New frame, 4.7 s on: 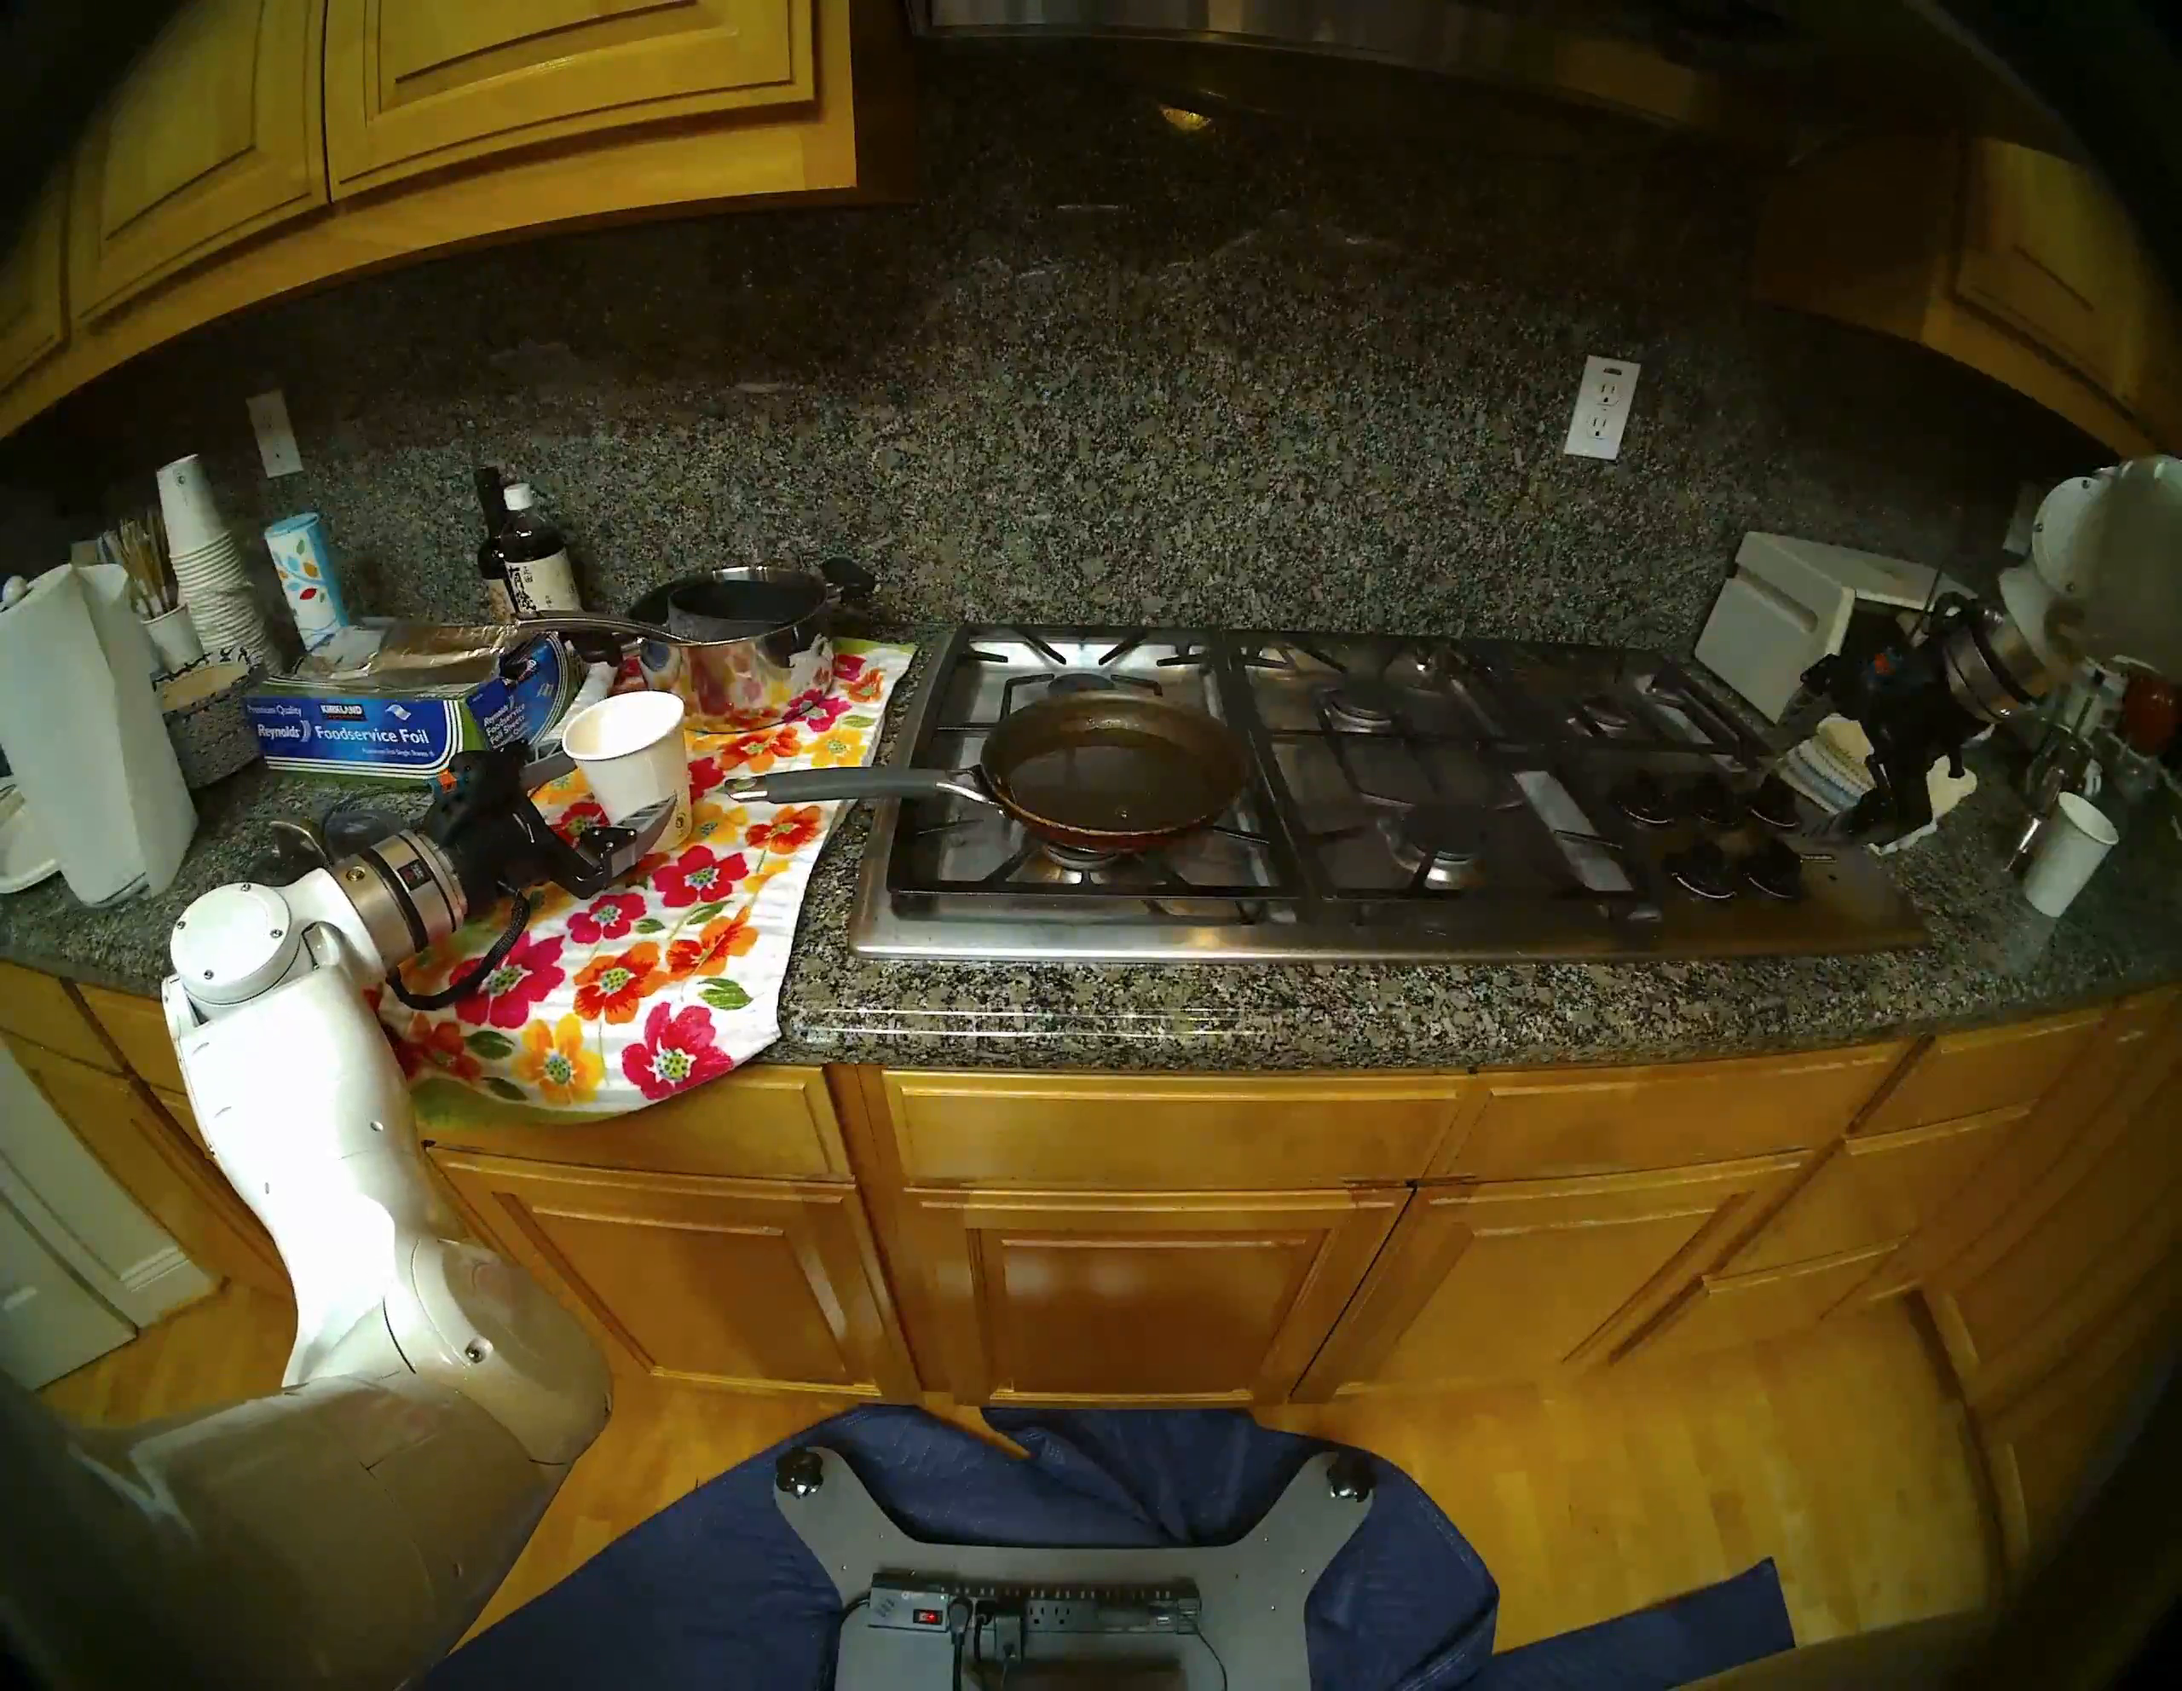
left gripper: (593, 750)/(675, 798) (576, 760)/(658, 808) (571, 766)/(649, 821) (566, 770)/(641, 832) stops
right gripper: (1749, 777)/(1804, 845) (1749, 777)/(1804, 845) (1749, 777)/(1804, 845) (1749, 777)/(1804, 845) (1749, 777)/(1804, 845) (1749, 777)/(1804, 845) (1739, 772)/(1791, 841) (1708, 762)/(1753, 826) (1677, 755)/(1708, 805) (1701, 770)/(1710, 789) (1696, 779)/(1703, 793)

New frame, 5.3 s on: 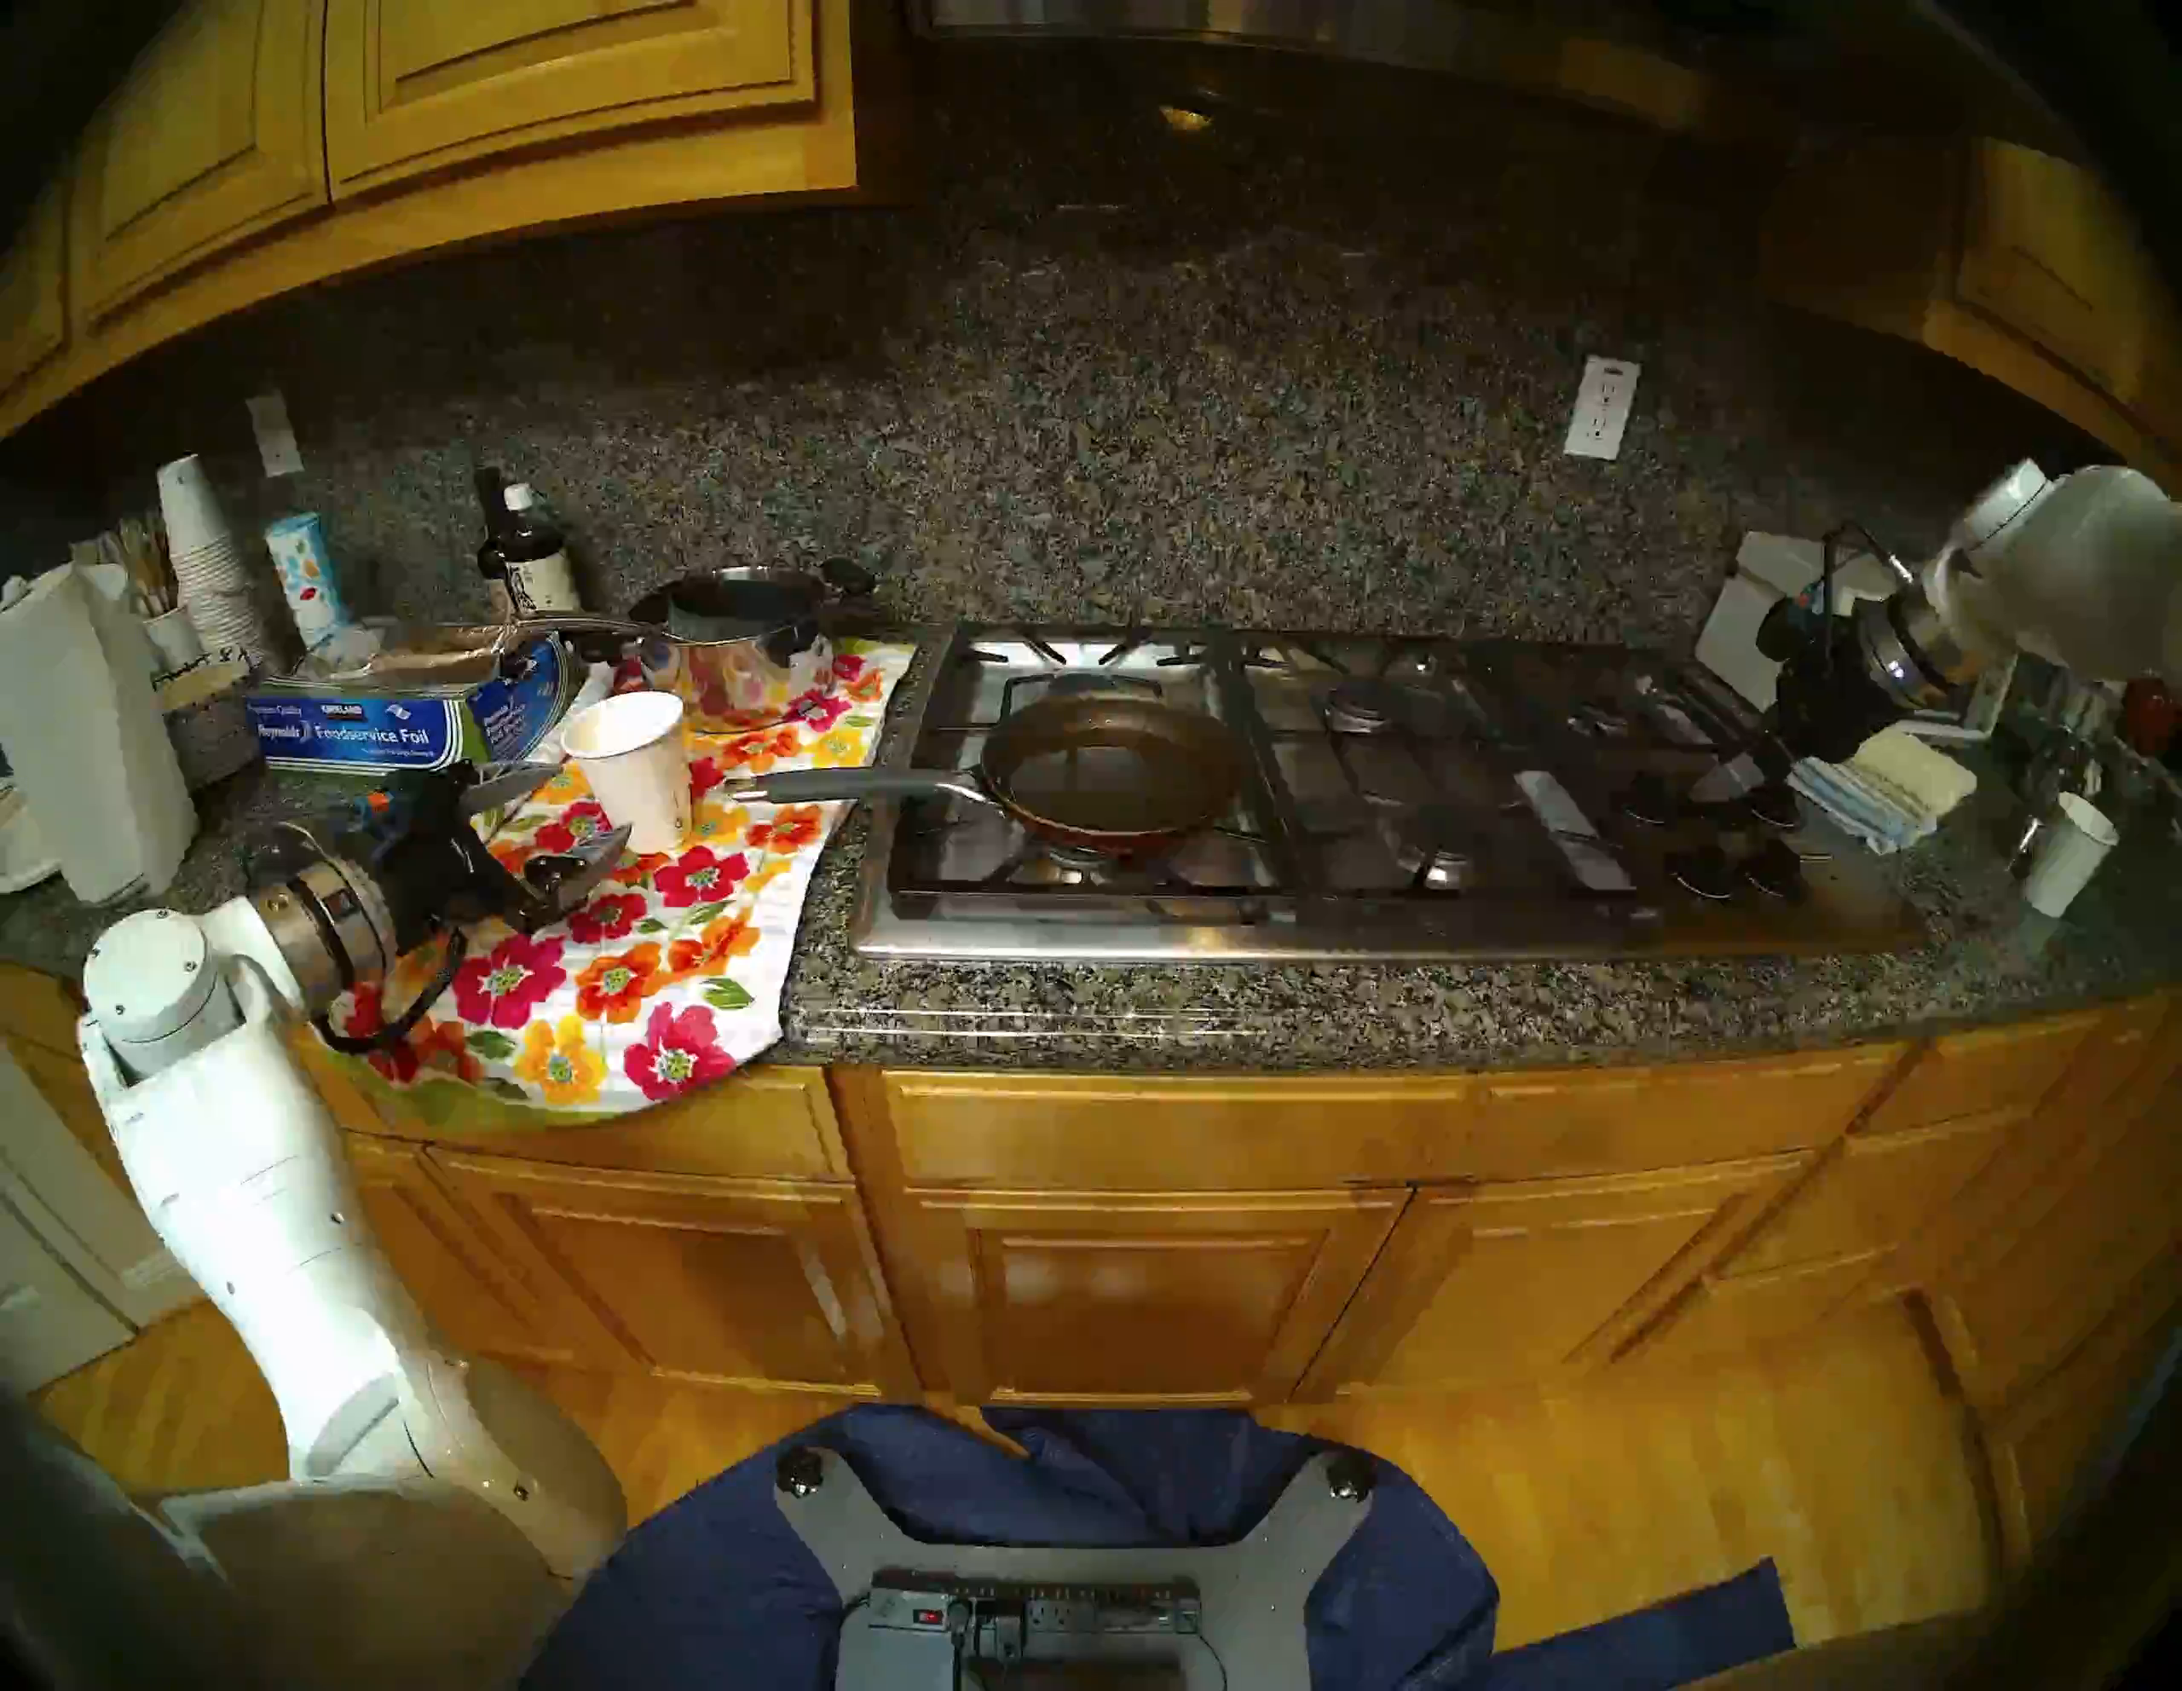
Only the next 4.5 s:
right gripper: (1688, 787)/(1695, 801) (1671, 835)/(1678, 849) (1664, 832)/(1671, 845) (1654, 819)/(1661, 833) (1658, 817)/(1666, 832) (1660, 820)/(1669, 837) (1658, 828)/(1669, 845) (1661, 836)/(1671, 853) (1664, 841)/(1676, 858) (1672, 846)/(1686, 863)

